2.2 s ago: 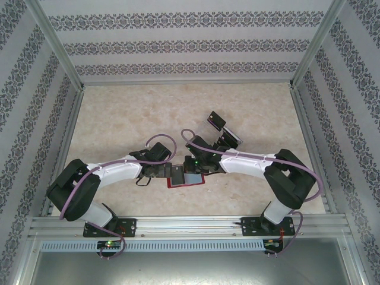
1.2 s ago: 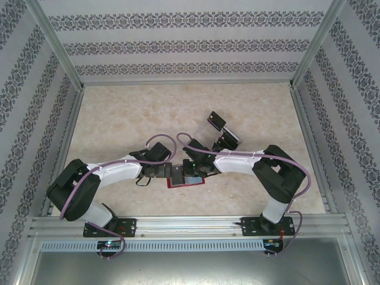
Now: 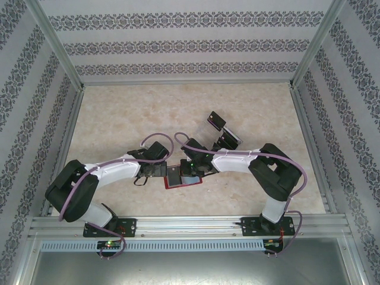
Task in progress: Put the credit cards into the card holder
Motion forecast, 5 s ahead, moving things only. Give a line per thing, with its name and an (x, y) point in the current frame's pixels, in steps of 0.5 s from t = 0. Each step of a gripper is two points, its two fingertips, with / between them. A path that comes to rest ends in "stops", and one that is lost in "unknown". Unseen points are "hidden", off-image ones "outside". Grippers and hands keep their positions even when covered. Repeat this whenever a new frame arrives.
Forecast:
robot's left gripper: (140, 169)/(160, 169) (140, 170)/(161, 170) (140, 170)/(161, 170) (141, 170)/(161, 170) (141, 170)/(161, 170) (141, 170)/(161, 170) (141, 170)/(162, 170) (141, 170)/(161, 170) (141, 170)/(161, 170) (136, 163)/(157, 161) (135, 160)/(156, 156)
robot's right gripper: (182, 173)/(182, 173) (179, 174)/(180, 174) (180, 174)/(180, 174) (178, 177)/(179, 177) (181, 171)/(190, 171) (188, 186)/(197, 186) (187, 187)/(195, 188) (188, 190)/(195, 190) (191, 190)/(192, 190) (178, 178)/(178, 178) (167, 178)/(168, 178)

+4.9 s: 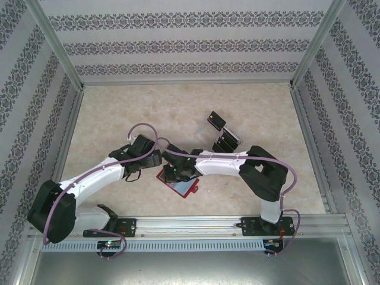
black credit card: (220, 151) (220, 151) (220, 151) (220, 151) (220, 151) (220, 151) hidden hidden (217, 151) (213, 151) (213, 151)
robot's left gripper: (135, 161)/(156, 157) (136, 161)/(157, 157) (142, 163)/(163, 163) (145, 163)/(166, 164) (150, 165)/(170, 167) (150, 173)/(170, 177) (148, 172)/(169, 175) (149, 165)/(170, 168) (146, 164)/(167, 166) stops
robot's right gripper: (168, 179)/(168, 179) (168, 173)/(177, 173) (191, 188)/(205, 187) (200, 185)/(200, 185) (202, 168)/(203, 168) (200, 169)/(203, 169) (204, 150)/(211, 150) (216, 148)/(223, 146) (220, 151)/(226, 148) (220, 153)/(222, 151) (220, 152)/(221, 151)

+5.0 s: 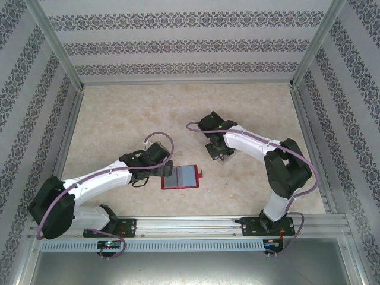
black credit card: (213, 151) (211, 148) (204, 141) (193, 158) (185, 170) (182, 172) (182, 173) (181, 173) (181, 173) (181, 175) (180, 177)
robot's left gripper: (145, 164)/(167, 166) (145, 164)/(167, 166) (146, 168)/(167, 170) (145, 174)/(166, 178) (142, 175)/(163, 179) stops
robot's right gripper: (220, 152)/(221, 151) (219, 148)/(219, 148) (207, 142)/(207, 142) (195, 165)/(195, 165) (189, 171)/(189, 171) (186, 174)/(186, 174) (186, 175)/(186, 175) (186, 176)/(186, 176) stops

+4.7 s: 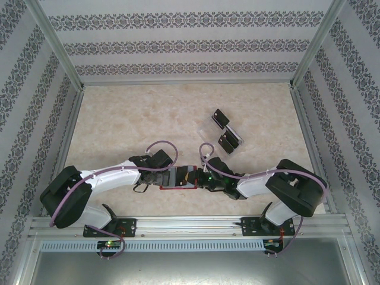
black credit card: (181, 176) (180, 177) (179, 177) (175, 177) (173, 177) (173, 177) (172, 177) (172, 177) (172, 177) (171, 177) (169, 178)
robot's right gripper: (186, 178)/(186, 178) (184, 179)/(184, 179) (184, 179)/(184, 180) (180, 179)/(180, 179) (177, 179)/(177, 179) (176, 178)/(179, 179) (179, 179)/(180, 179) (179, 178)/(179, 178) (180, 178)/(180, 178) (177, 177)/(178, 177) (176, 178)/(177, 178)

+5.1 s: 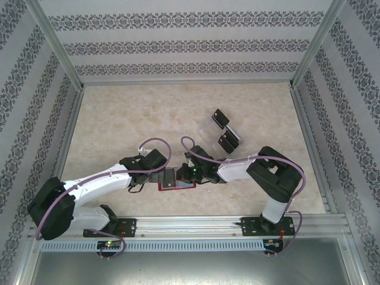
robot's left gripper: (137, 172)/(159, 173) (132, 179)/(153, 181) (133, 181)/(155, 182) (134, 181)/(155, 182) (134, 179)/(156, 180) (138, 169)/(159, 167) (150, 175)/(168, 172) (156, 176)/(173, 172) (156, 176)/(173, 171) (157, 176)/(173, 171) (163, 171)/(179, 167)
robot's right gripper: (176, 178)/(177, 178) (177, 178)/(177, 178) (175, 180)/(175, 180) (173, 180)/(173, 180) (179, 163)/(187, 164) (189, 176)/(203, 174) (198, 175)/(199, 175) stops

